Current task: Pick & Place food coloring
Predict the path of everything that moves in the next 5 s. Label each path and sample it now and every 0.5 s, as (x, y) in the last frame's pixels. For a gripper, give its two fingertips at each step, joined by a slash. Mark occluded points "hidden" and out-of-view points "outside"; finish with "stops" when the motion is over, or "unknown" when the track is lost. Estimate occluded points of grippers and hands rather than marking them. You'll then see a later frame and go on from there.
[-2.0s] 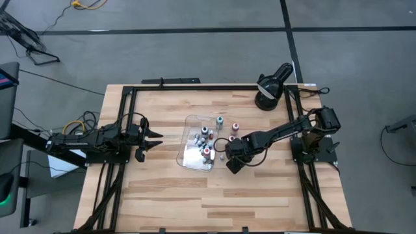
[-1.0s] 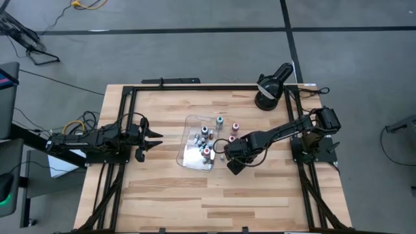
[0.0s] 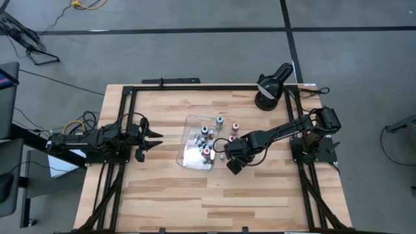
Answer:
small white-capped dropper bottle: hidden hidden (212, 154) (207, 142) (203, 135) hidden hidden hidden hidden hidden hidden
robot's right gripper: (241, 163)/(242, 162) (232, 167)/(233, 166) (217, 152)/(218, 152) (210, 132)/(210, 131) (213, 132)/(213, 131) (215, 138)/(215, 137) stops

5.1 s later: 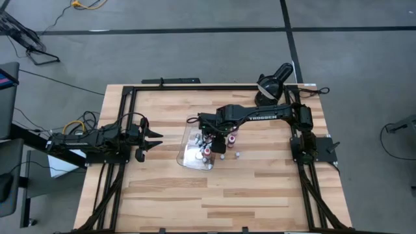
purple food coloring bottle: (231, 141) (231, 141) (231, 141) hidden hidden hidden hidden hidden (209, 129) (196, 138) hidden
robot's right gripper: (216, 141)/(217, 135) (216, 142)/(217, 134) (226, 138)/(231, 132) (230, 142)/(236, 135) (228, 145)/(232, 138) (228, 143)/(230, 140) (226, 142)/(228, 139) (228, 132)/(230, 129) (218, 126)/(219, 122) (199, 140)/(199, 135) (191, 145)/(192, 141)

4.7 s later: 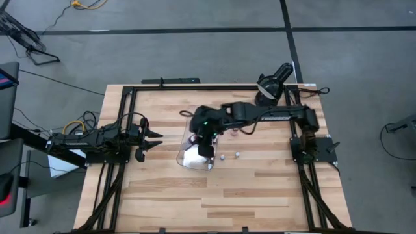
purple food coloring bottle: (189, 143) hidden hidden hidden hidden hidden (198, 160) stops
robot's right gripper: (194, 142)/(194, 138) (194, 150)/(195, 146) (198, 159)/(199, 155) (196, 158)/(198, 153) (196, 162)/(198, 155) (196, 162)/(198, 153) (206, 135)/(210, 126) (225, 117)/(230, 109) (237, 124)/(243, 117) (233, 128)/(238, 121) (232, 131)/(237, 124)

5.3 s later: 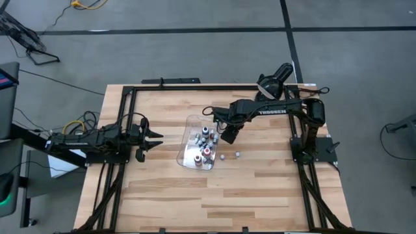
red food coloring bottle: hidden hidden (231, 140) (212, 145) (203, 139) (194, 133) hidden hidden hidden hidden hidden
robot's right gripper: (233, 130)/(235, 126) (230, 136)/(232, 133) (232, 138)/(233, 135) (218, 138)/(219, 135) (205, 128)/(206, 125) (202, 126)/(203, 122) (198, 127)/(198, 123) (199, 125)/(199, 121) (203, 127)/(202, 123) (207, 127)/(206, 122) (207, 130)/(206, 123)

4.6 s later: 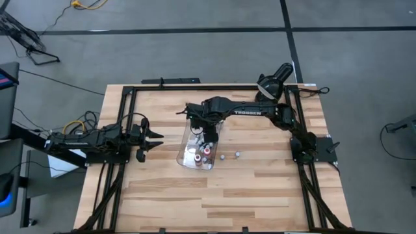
robot's right gripper: (207, 128)/(206, 123) (207, 130)/(206, 123) (206, 127)/(206, 120) (216, 120)/(217, 111) (227, 124)/(225, 116) (235, 147)/(236, 139) (234, 154)/(238, 147) (235, 156)/(239, 150) (235, 158)/(238, 154) (236, 158)/(237, 156) (231, 163)/(231, 162)

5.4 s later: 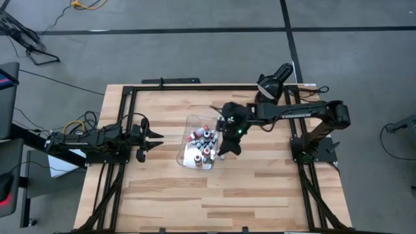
small white-capped dropper bottle: (217, 156) (198, 144) (198, 145) hidden hidden hidden hidden hidden hidden hidden hidden
robot's right gripper: (219, 155)/(219, 154) (198, 143)/(198, 142) (197, 136)/(197, 134) (206, 138)/(206, 136) (212, 139)/(212, 137) (210, 141)/(210, 139) (214, 141)/(214, 140) (215, 144)/(215, 143) (214, 150)/(214, 148) stops

